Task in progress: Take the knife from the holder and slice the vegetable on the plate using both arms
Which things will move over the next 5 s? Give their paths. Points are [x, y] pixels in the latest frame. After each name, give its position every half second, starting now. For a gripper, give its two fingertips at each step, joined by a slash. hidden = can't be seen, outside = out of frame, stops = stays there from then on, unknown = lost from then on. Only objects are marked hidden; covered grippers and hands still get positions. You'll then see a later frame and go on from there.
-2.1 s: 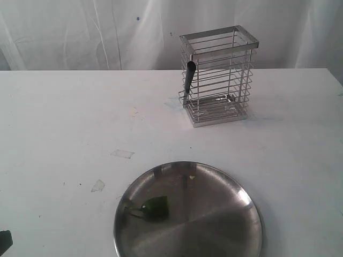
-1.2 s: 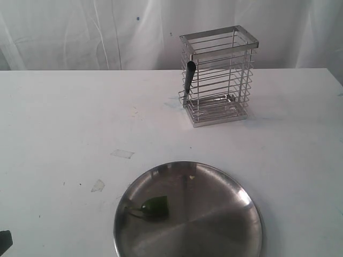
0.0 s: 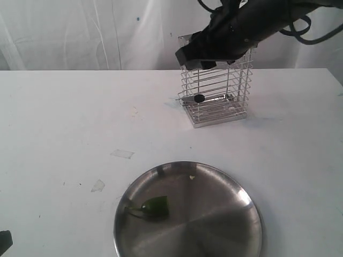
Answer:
black knife: [192, 99] hidden hidden hidden hidden hidden hidden hidden [190, 98] [201, 86] [219, 81]
robot's right gripper: [186, 67]/[206, 60] [198, 109]/[212, 93] [200, 124]/[208, 103] [193, 117]/[198, 96] [191, 114]/[195, 93] [190, 115]/[194, 94] [191, 114]/[195, 93] [192, 114]/[195, 98] [193, 107]/[196, 97] [200, 89]/[205, 81] [222, 73]/[231, 64]

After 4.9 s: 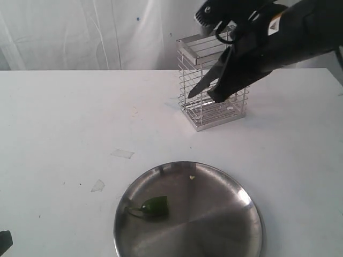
black knife: [212, 75] [248, 106] [257, 149] [256, 172] [238, 174] [221, 176] [210, 178] [188, 184] [158, 146] [165, 127] [163, 121]
robot's left gripper: outside/[13, 237] outside/[13, 237] outside/[13, 237] outside/[13, 237] outside/[13, 236] outside outside outside [116, 131]/[131, 149] [101, 109]/[124, 137] [100, 143]/[120, 180]
robot's right gripper: [214, 74]/[222, 66] [257, 105]/[268, 97] [325, 169]/[334, 157] outside outside [282, 190]/[288, 173] [280, 195]/[286, 177] [249, 196]/[253, 168] [195, 132]/[200, 111] [201, 120]/[207, 101] [199, 108]/[203, 86]

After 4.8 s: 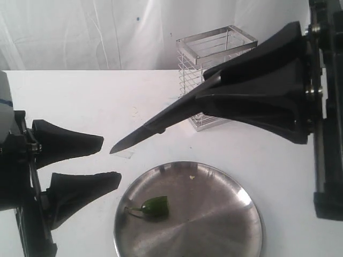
black knife: [169, 115] [155, 130] [151, 136] [153, 140] [155, 145] [163, 139] [166, 144] [167, 161] [165, 167] [163, 170] [177, 178]
robot's left gripper: [100, 144]/[120, 180] [100, 142]/[119, 179] [108, 155]/[121, 178] [111, 157]/[127, 193] [115, 169]/[120, 181] [116, 159]/[121, 171] [120, 156]/[122, 159] [133, 196]/[134, 199] [137, 205]/[138, 208] [136, 203]/[138, 206] [132, 190]/[136, 197]
robot's right gripper: [201, 99]/[206, 79] [191, 112]/[194, 88] [186, 116]/[189, 92] [187, 126]/[189, 103] [189, 128]/[191, 105] [195, 126]/[198, 104] [229, 149]/[235, 110] [244, 159]/[244, 122] [189, 169]/[179, 139] [194, 165]/[187, 146] [198, 166]/[194, 151]

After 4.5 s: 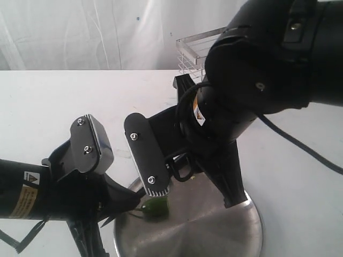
black knife: [163, 170] [177, 178] [191, 187] [203, 193] [201, 197] [202, 198] [202, 195] [201, 193] [197, 189] [193, 184] [189, 179]
robot's left gripper: [136, 203]/[138, 206] [132, 190]/[136, 197] [104, 136]/[124, 160] [92, 123]/[116, 140] [116, 153]/[136, 181] [126, 181]/[142, 213] [144, 185]/[158, 215] [136, 99]/[152, 116] [13, 176]/[15, 182] [107, 197]/[110, 231] [147, 204]/[150, 235]
robot's right gripper: [194, 165]/[187, 146] [198, 166]/[194, 151] [224, 186]/[228, 175] [240, 230]/[247, 221] [216, 241]/[225, 235] [225, 249]/[234, 244] [222, 245]/[230, 240] [218, 241]/[226, 236] [211, 235]/[219, 230] [206, 230]/[215, 226] [201, 225]/[209, 220]

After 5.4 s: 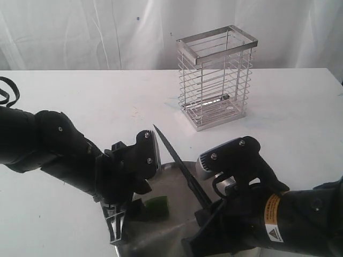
black knife: [187, 174] [187, 173] [186, 173] [188, 174] [203, 185] [212, 187] [205, 194] [199, 201] [195, 207] stops
green pepper piece: [154, 207] [154, 207] [154, 207] [154, 203] [163, 194] [175, 199] stops
robot's left gripper: [148, 191]/[154, 220] [146, 193]/[152, 221] [149, 191]/[155, 219] [152, 196]/[160, 214] [166, 186]/[180, 196] [167, 197]/[190, 211] [169, 160]/[193, 177] [154, 149]/[178, 162] [157, 153]/[180, 165] stops
robot's right gripper: [199, 220]/[207, 216] [198, 219]/[207, 215] [198, 219]/[206, 214] [199, 220]/[208, 215] [224, 235]/[232, 229] [237, 238]/[245, 231] [244, 249]/[253, 243] outside/[237, 253] outside/[228, 253] stops

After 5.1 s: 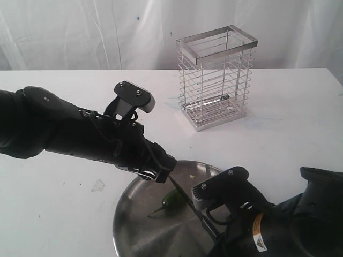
black knife: [196, 210] [194, 208] [192, 207] [191, 206] [189, 204] [187, 204] [185, 203] [187, 202] [188, 202] [187, 203] [185, 205]
robot's left gripper: [156, 151]/[179, 164] [156, 151]/[179, 164] [156, 157]/[176, 167] [178, 177]/[179, 178] [184, 174]/[185, 175] [185, 175]/[186, 176] [183, 176]/[184, 177] [182, 177]/[184, 178] [182, 177]/[184, 178] [182, 177]/[184, 178] [178, 180]/[179, 181]
robot's right gripper: outside/[225, 256] outside outside outside outside/[213, 252] [204, 256]/[212, 252] [204, 256]/[211, 251] [209, 245]/[216, 240] [209, 244]/[217, 239] [206, 249]/[214, 244] [206, 254]/[213, 249]

